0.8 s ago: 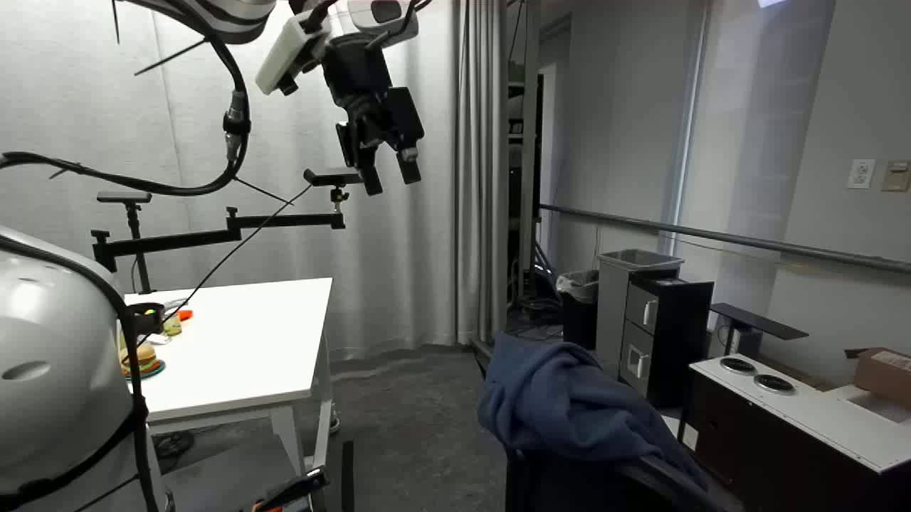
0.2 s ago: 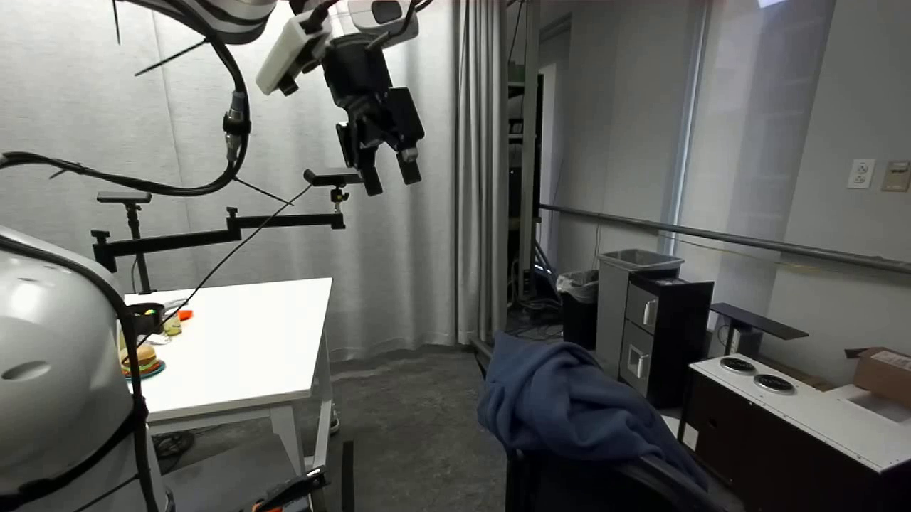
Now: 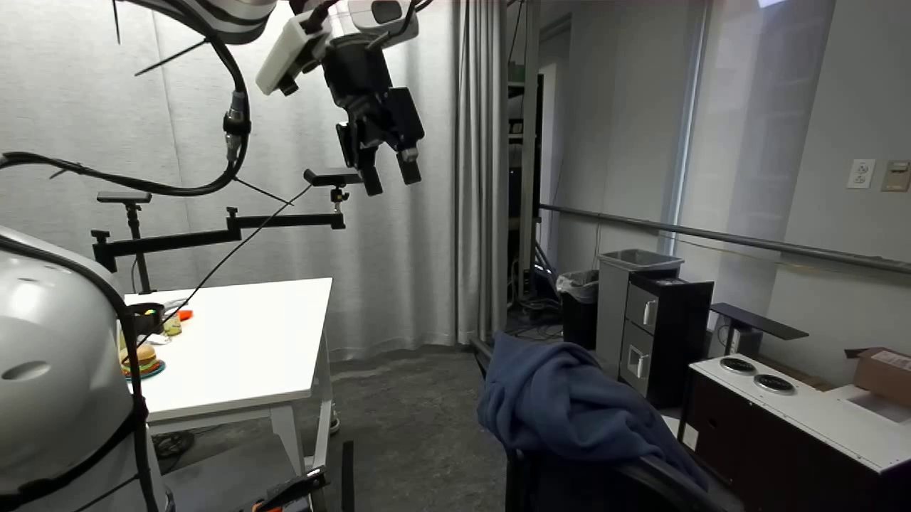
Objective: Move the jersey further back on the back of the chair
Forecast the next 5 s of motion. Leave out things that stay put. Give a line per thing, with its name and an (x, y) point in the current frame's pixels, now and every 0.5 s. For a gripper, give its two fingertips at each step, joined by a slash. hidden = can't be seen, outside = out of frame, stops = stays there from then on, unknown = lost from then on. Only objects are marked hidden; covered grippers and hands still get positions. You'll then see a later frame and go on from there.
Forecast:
gripper: (411, 183)/(377, 194) (411, 183)/(377, 194) (415, 189)/(380, 199) (466, 220)/(429, 223) (506, 274)/(467, 267) (536, 306)/(497, 294) (552, 326)/(512, 312) (557, 345)/(518, 330) (554, 360)/(516, 344) (544, 376)/(507, 357) (533, 391)/(506, 375)

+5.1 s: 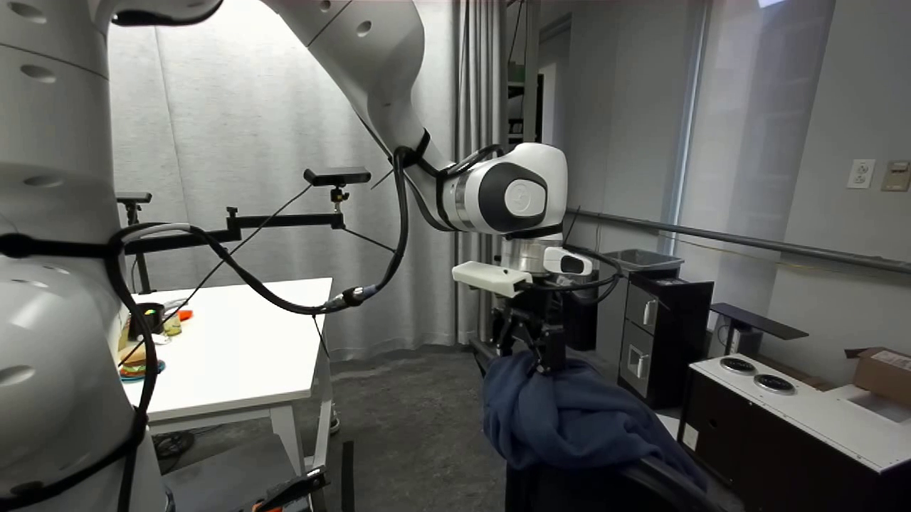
navy blue jersey: (578, 418) (589, 404) (599, 389) (603, 371) (592, 345) (581, 320) (552, 308) (512, 331) (511, 400) (535, 428) (537, 428)
gripper: (531, 389)/(507, 375) (527, 364)/(522, 361) (567, 310)/(562, 308) (605, 269)/(600, 268) (621, 222)/(616, 222) (593, 162)/(588, 162) (504, 173)/(498, 173) (420, 241)/(414, 239) (399, 323)/(389, 319) (411, 356)/(370, 339) (438, 349)/(386, 327)

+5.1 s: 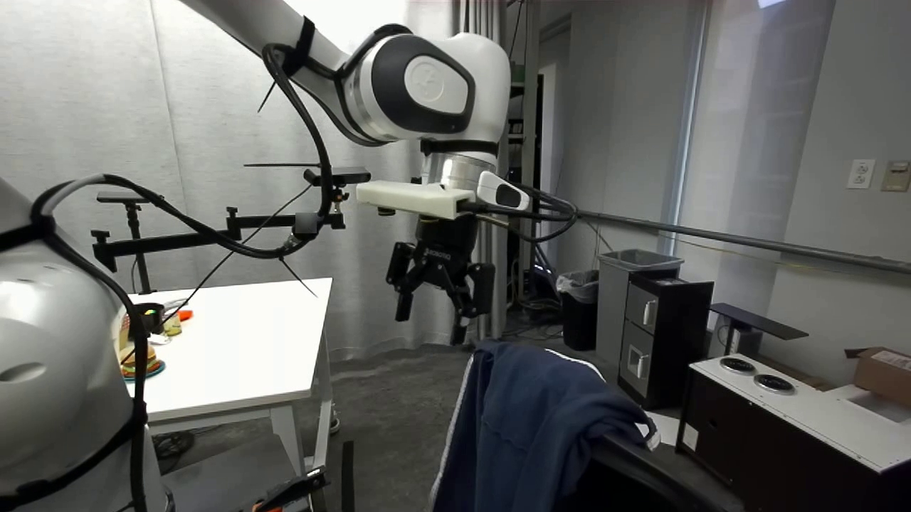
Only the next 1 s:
gripper: (454, 343)/(404, 321) (480, 335)/(431, 313) (480, 335)/(431, 313)

